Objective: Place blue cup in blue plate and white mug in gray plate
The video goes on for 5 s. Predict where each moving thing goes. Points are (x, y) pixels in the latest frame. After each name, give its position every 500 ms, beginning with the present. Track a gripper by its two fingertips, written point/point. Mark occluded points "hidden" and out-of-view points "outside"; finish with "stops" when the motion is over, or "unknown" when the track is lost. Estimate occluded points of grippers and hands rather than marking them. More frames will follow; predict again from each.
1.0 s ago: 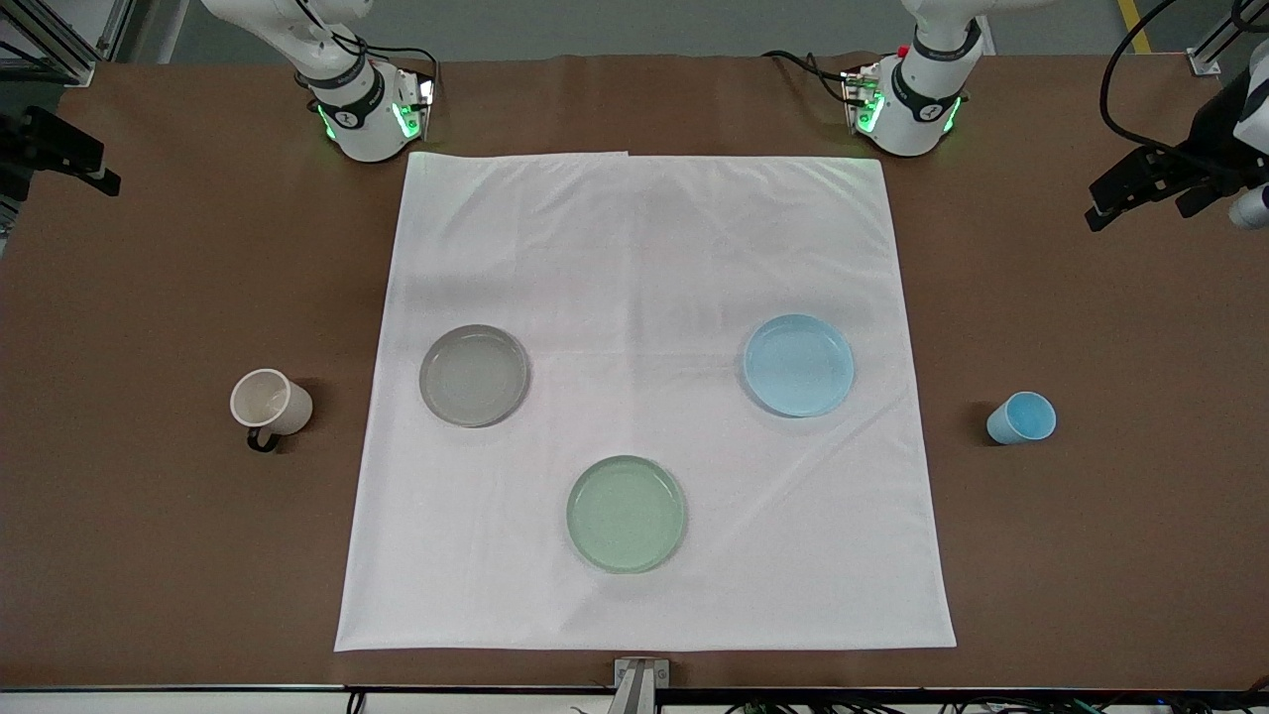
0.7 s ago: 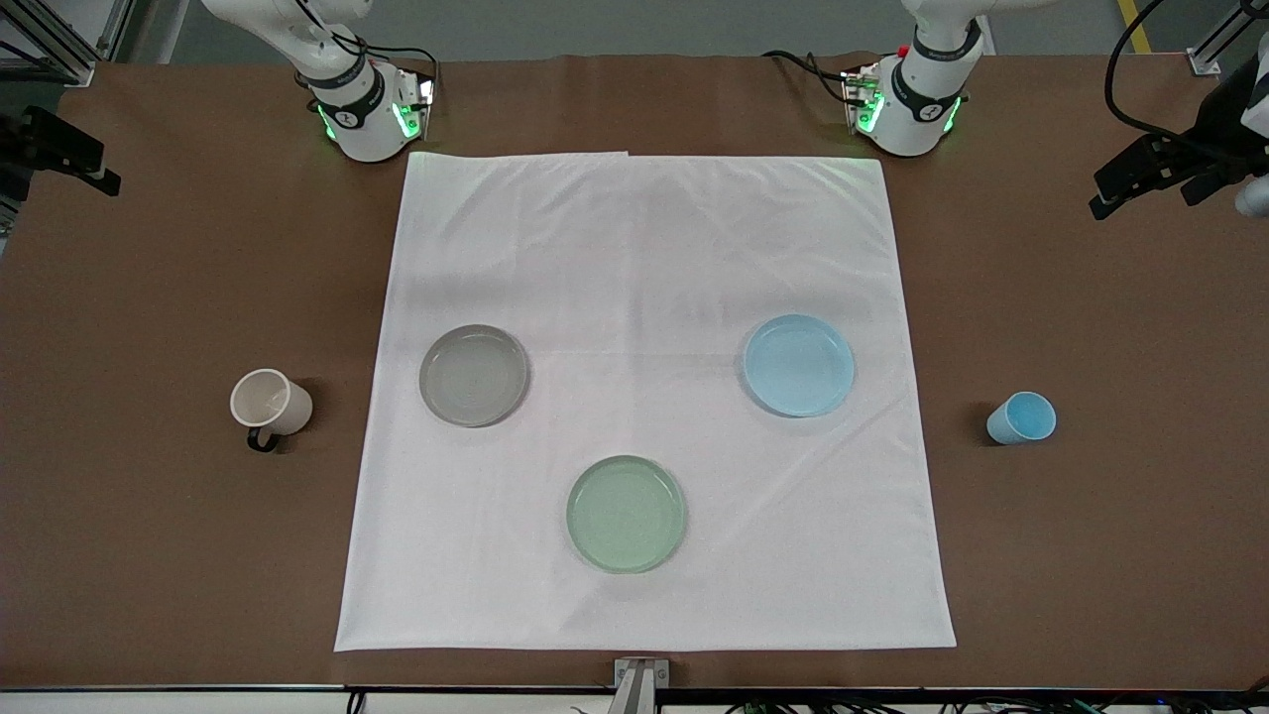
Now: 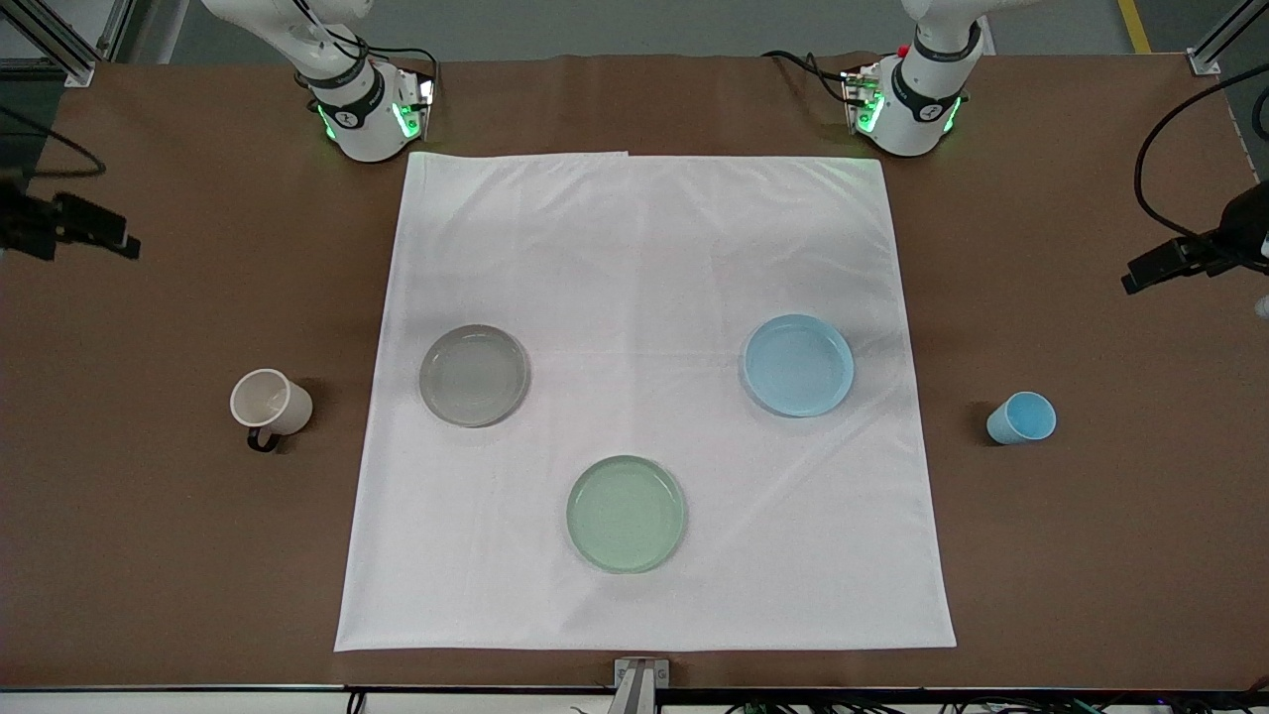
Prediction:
white mug: (270, 405) (270, 405) (270, 405) (270, 405) (275, 403) (332, 390) (390, 377) (448, 364) (459, 364) stops
blue cup: (1021, 418) (1021, 418) (1021, 418) (1021, 418) (1021, 418) (1019, 410) (1016, 400) (1013, 391) (939, 383) (885, 369) (852, 362)
robot's left gripper: (1129, 290)/(1202, 274) (1076, 352)/(1133, 336) (1059, 376)/(1105, 361) (1056, 388)/(1094, 375) (1049, 403)/(1082, 393) (1040, 409)/(1067, 401) (1033, 409)/(1049, 404) (1037, 388)/(1038, 388) (953, 374)/(955, 374) (897, 358)/(898, 357) (874, 351)/(875, 350)
robot's right gripper: (59, 255)/(136, 253) (139, 391)/(201, 399) (208, 419)/(258, 428) (233, 428)/(272, 436) (249, 428)/(275, 434) (269, 428)/(279, 430) (383, 397)/(393, 401) (434, 390)/(445, 393) (445, 393)/(455, 396) (427, 397)/(460, 407) (268, 415)/(326, 423)

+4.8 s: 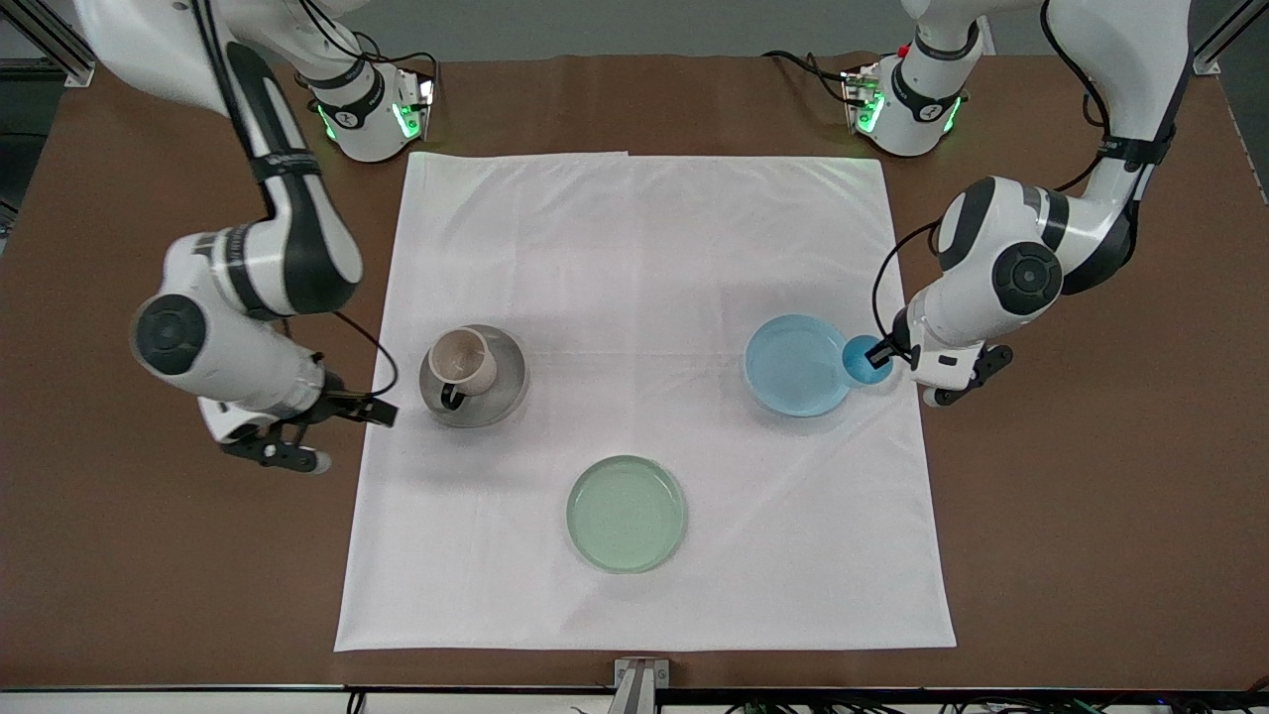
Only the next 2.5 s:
blue cup: (866, 359) (824, 367) (805, 369) stops
robot's left gripper: (881, 350)/(882, 350) (843, 355)/(844, 354) (811, 368)/(824, 357) (886, 373)/(946, 346) (1014, 340)/(1095, 326) (1070, 232)/(1153, 224)
robot's right gripper: (343, 407)/(398, 419) (180, 384)/(243, 391) (93, 348)/(165, 358) (76, 333)/(149, 341) (65, 289)/(139, 292) (55, 218)/(131, 219)

